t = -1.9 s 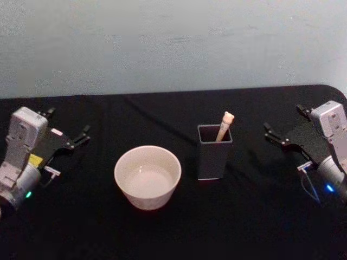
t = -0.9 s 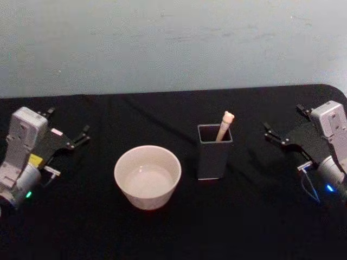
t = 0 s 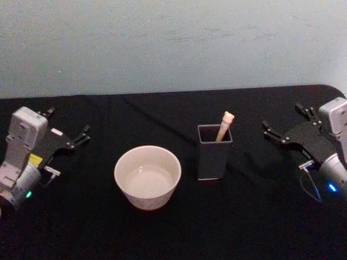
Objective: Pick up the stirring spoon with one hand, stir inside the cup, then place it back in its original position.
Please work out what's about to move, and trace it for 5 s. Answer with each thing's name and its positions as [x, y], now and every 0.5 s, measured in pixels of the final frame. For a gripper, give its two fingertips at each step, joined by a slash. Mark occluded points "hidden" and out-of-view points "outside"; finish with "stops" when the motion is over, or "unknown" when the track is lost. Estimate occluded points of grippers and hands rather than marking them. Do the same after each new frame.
metal spoon with beige handle: [219, 141] [219, 141] [219, 141] [219, 141] [219, 141] [219, 141] [219, 141] [218, 139] [217, 127] [215, 106] [193, 107]
robot's right gripper: [267, 124]/[298, 107] [251, 125]/[278, 110] [228, 132]/[251, 118] [212, 126]/[235, 111] [210, 125]/[233, 110] [213, 122]/[229, 112] [220, 119]/[225, 116] [220, 119]/[225, 116] [218, 105]/[223, 100] [219, 81]/[225, 75] [198, 77]/[203, 71]

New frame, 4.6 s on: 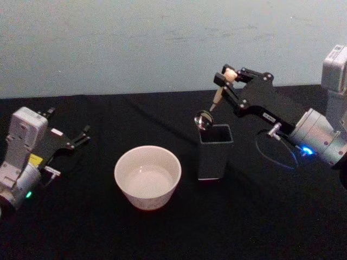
metal spoon with beige handle: [215, 101] [187, 108] [164, 139] [155, 148] [150, 153] [148, 160] [146, 167] [145, 151] [157, 148] [163, 154] [155, 170]
robot's right gripper: [219, 76]/[225, 70] [190, 84]/[195, 77] [163, 118]/[167, 111] [151, 130]/[156, 122] [147, 132]/[152, 124] [160, 138]/[164, 131] [143, 153]/[147, 145] [140, 131]/[144, 124] [150, 128]/[155, 122] [156, 134]/[161, 127] [148, 150]/[152, 143]

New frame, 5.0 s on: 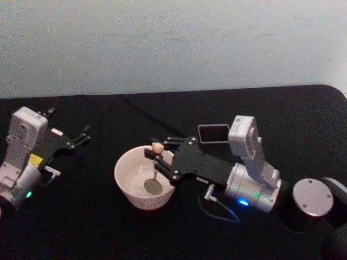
metal spoon with beige handle: [155, 170] [142, 159] [155, 152] [159, 165] [160, 166] [158, 159] [157, 151] [159, 168] [155, 164] [149, 155] [155, 151]
robot's right gripper: [148, 150]/[152, 143] [134, 139]/[139, 132] [148, 131]/[153, 125] [157, 143]/[161, 135] [141, 156]/[146, 148] [139, 136]/[144, 129] [151, 130]/[156, 124] [156, 148]/[161, 141] [136, 156]/[141, 148] [138, 133]/[143, 126] [147, 132]/[153, 125]

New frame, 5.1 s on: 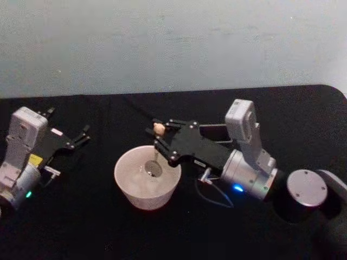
metal spoon with beige handle: [156, 151] [176, 116] [214, 90] [227, 105] [222, 116] [219, 131] [217, 140] [217, 141] [217, 143] [219, 141] [219, 141]
robot's right gripper: [150, 130]/[155, 124] [175, 92]/[181, 85] [218, 65]/[224, 59] [228, 80]/[235, 74] [222, 93]/[228, 88] [217, 109]/[223, 105] [215, 119]/[221, 115] [215, 120]/[221, 116] [212, 121]/[223, 114] [206, 124]/[229, 110] [207, 114]/[235, 98]

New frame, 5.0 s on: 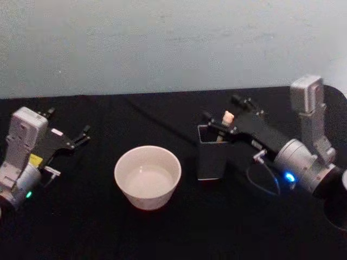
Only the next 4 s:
robot's right gripper: [207, 114]/[235, 98] [246, 82]/[279, 73] [239, 121]/[269, 111] stops

